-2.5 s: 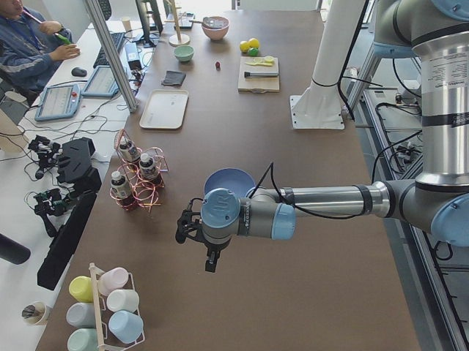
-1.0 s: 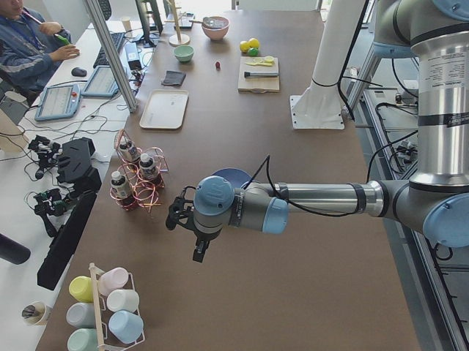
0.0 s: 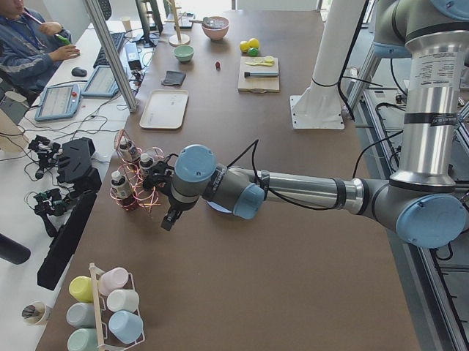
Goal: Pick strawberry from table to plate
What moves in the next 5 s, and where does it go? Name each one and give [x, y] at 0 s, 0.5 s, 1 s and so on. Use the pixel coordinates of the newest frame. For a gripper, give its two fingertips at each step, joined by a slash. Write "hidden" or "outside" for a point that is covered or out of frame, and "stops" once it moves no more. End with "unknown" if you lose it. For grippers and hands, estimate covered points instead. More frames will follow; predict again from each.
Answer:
blue plate: [229, 187] [229, 187] [229, 187] [229, 187] [229, 187] [220, 167] [210, 145] [199, 122] [209, 110] [217, 106] [222, 106]
robot's left gripper: [168, 219]/[183, 196] [181, 214]/[191, 192] [202, 218]/[209, 197] [212, 220]/[218, 200] [218, 220]/[225, 201] [221, 211]/[224, 205] [205, 191]/[205, 190] [189, 148]/[189, 147] [203, 125]/[203, 125] [210, 121]/[210, 121] [215, 119]/[216, 118]
robot's right gripper: outside [224, 11]/[223, 4] [224, 20]/[224, 14] stops

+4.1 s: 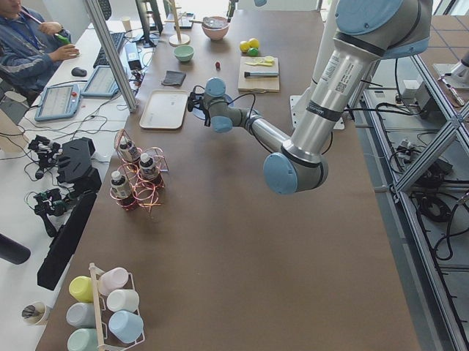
blue plate: [213, 107] [218, 106] [222, 106] stops
robot's left gripper: [206, 122]/[206, 122] [212, 121]/[212, 120] [216, 119]/[216, 117] [206, 127]/[209, 116] [191, 149]/[197, 132] [182, 181]/[190, 162] [184, 202]/[193, 181] stops
robot's right gripper: [226, 21]/[225, 15] [226, 21]/[225, 15] [226, 21]/[225, 15] [225, 23]/[224, 17] [219, 34]/[219, 28] [216, 50]/[217, 43] [216, 61]/[217, 53] [216, 65]/[217, 57] [216, 66]/[216, 59] [214, 67]/[215, 61] [213, 67]/[214, 63]

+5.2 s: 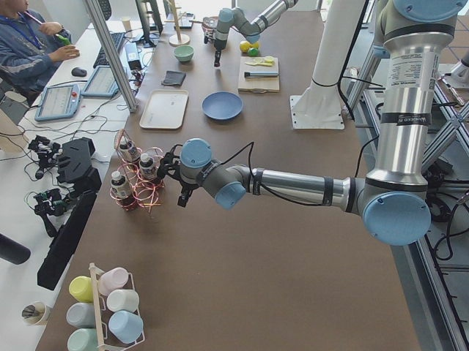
robot's left gripper: [184, 202]/[193, 181] [184, 202]/[193, 181] [184, 205]/[193, 183] [180, 226]/[193, 204] [197, 248]/[208, 225] [201, 252]/[212, 228] [202, 252]/[213, 228] [202, 251]/[213, 227] [204, 258]/[214, 233] stops
robot's right gripper: [213, 66]/[214, 63] [211, 65]/[211, 63] [211, 78]/[213, 76] [218, 89]/[220, 86] [221, 99]/[223, 96] [220, 106]/[221, 103] [218, 109]/[220, 106] [216, 108]/[220, 100] [205, 85]/[209, 76] [204, 46]/[205, 38] [218, 18]/[215, 10]

